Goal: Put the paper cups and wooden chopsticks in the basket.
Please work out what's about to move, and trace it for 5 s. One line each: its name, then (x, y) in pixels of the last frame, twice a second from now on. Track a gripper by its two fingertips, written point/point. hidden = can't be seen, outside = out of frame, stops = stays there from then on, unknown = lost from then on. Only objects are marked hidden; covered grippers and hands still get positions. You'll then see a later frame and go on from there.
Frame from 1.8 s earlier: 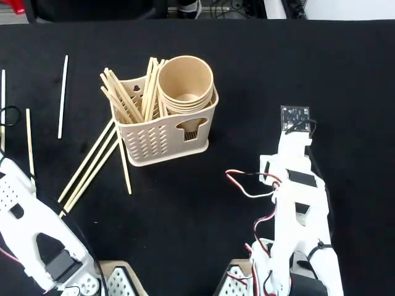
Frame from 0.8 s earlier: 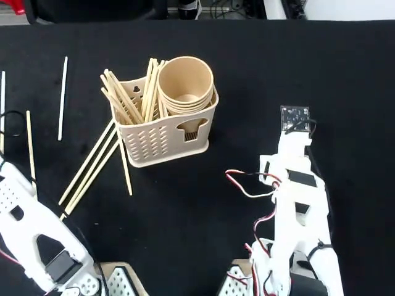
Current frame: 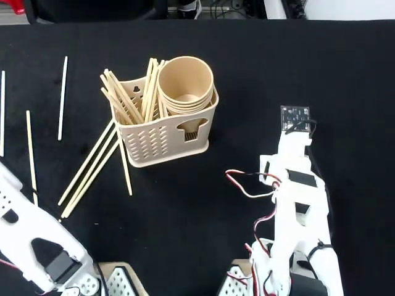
wooden chopstick: hidden hidden hidden (12, 79) (56, 74) (99, 69) (115, 101) (121, 113) stops
left gripper: outside outside outside (17, 97)/(23, 94) (62, 97)/(69, 95) (108, 97)/(114, 95) (110, 102)/(123, 100) (67, 101)/(83, 96) (11, 121)/(29, 117) (11, 131)/(29, 126) (16, 134)/(33, 128)

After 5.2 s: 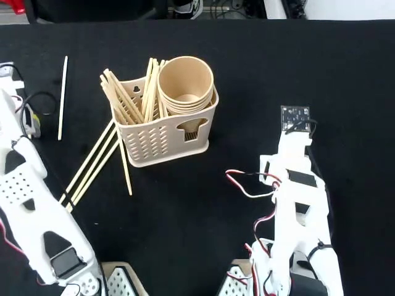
wooden chopstick: hidden hidden (4, 141) (6, 131) hidden (56, 102) (70, 85) (88, 63) (111, 78) (155, 124) (159, 126)
left gripper: (17, 134)/(33, 128) (21, 135)/(33, 130) (3, 129)/(10, 127) (1, 117)/(8, 115) (6, 103)/(12, 100) (38, 86)/(44, 84) (56, 72)/(65, 69) (67, 41)/(75, 37) (84, 51)/(100, 46) (59, 71)/(88, 67) (2, 107)/(27, 102)

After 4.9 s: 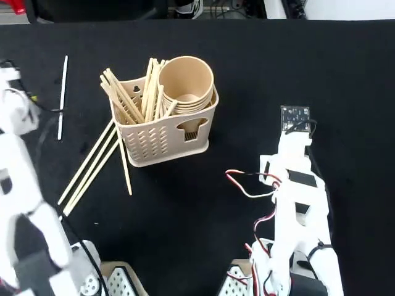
wooden chopstick: hidden (2, 113) (6, 113) (11, 123) (15, 138) (16, 136) (13, 130) (9, 123) (40, 95) (84, 75) (123, 105)
left gripper: (3, 102)/(31, 96) (0, 129)/(9, 123) (0, 131)/(11, 125) (2, 142)/(14, 136) (7, 159)/(18, 155) (13, 164)/(21, 162) (13, 160)/(20, 158) (11, 154)/(19, 152) (65, 111)/(74, 108) (99, 89)/(108, 86) (101, 97)/(119, 95)

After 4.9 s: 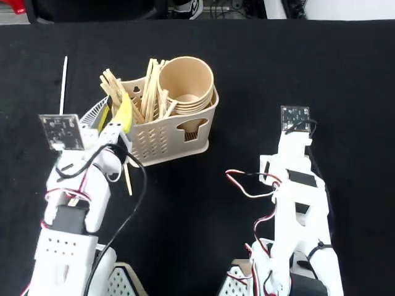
wooden chopstick: (63, 97) (63, 97) (63, 97) (63, 97) (63, 97) hidden hidden (49, 105) (57, 97) (70, 85) (83, 73)
left gripper: (109, 96)/(126, 93) (70, 104)/(92, 101) (45, 106)/(68, 102) (44, 101)/(66, 97) (52, 104)/(70, 100) (54, 102)/(64, 99) (52, 109)/(59, 107) (49, 110)/(55, 108) (57, 104)/(64, 101) (74, 97)/(80, 94) (91, 91)/(96, 87)

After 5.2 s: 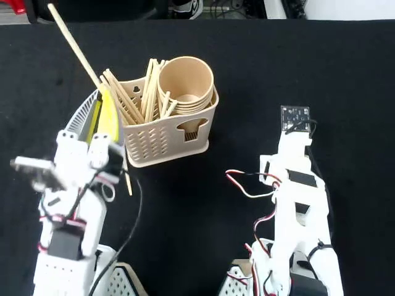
wooden chopstick: (88, 68) (98, 67) (157, 125) stops
wooden chopstick: hidden hidden hidden (86, 162) (86, 162) (86, 158) hidden hidden hidden (54, 165) (54, 165)
wooden chopstick: hidden (90, 171) hidden (90, 171) (90, 171) (90, 169) (85, 161) (78, 151) stops
wooden chopstick: hidden (90, 179) (90, 179) (90, 179) (90, 179) (90, 178) (83, 172) (74, 165) stops
left gripper: (98, 89)/(103, 84) (102, 86)/(110, 84) (90, 104)/(112, 99) (62, 143)/(84, 140) (71, 162)/(90, 164) (79, 159)/(95, 165) (73, 157)/(85, 161) (64, 155)/(72, 157) (45, 138)/(51, 137) (30, 127)/(34, 125) (17, 125)/(22, 123)

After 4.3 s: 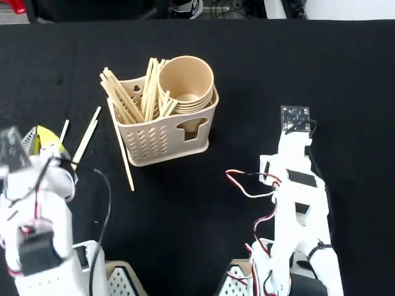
wooden chopstick: (54, 165) (54, 165) (54, 165) (54, 165) (54, 165) (54, 165) (54, 165) (54, 156) (53, 111) (73, 91) (93, 71)
left gripper: (35, 128)/(39, 126) (22, 126)/(27, 124) (10, 124)/(14, 122) (6, 126)/(13, 124) (38, 143)/(54, 141) (45, 138)/(59, 137) (52, 134)/(63, 134) (55, 119)/(63, 119) (42, 65)/(51, 62) (55, 50)/(65, 47) (68, 34)/(79, 31)

